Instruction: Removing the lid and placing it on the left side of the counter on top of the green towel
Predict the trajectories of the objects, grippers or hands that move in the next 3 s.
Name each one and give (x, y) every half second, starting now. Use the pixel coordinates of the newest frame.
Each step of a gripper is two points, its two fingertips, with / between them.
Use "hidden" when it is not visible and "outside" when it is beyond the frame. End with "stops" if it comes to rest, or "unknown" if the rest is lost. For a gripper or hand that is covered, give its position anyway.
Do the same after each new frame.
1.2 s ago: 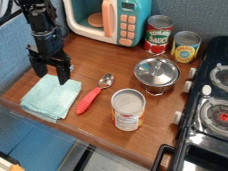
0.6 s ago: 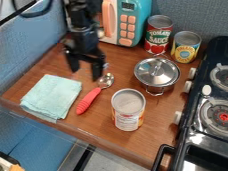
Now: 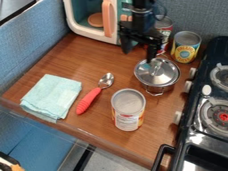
round steel pot lid: (157, 72) (157, 72) (157, 72) (141, 69) (115, 64) (89, 59) (73, 55)
black robot gripper: (126, 53)/(149, 62) (136, 62)/(152, 68) (147, 70)/(156, 73) (136, 70)/(142, 71) (111, 64)/(116, 66) (86, 59)/(91, 60) (71, 56)/(76, 57)

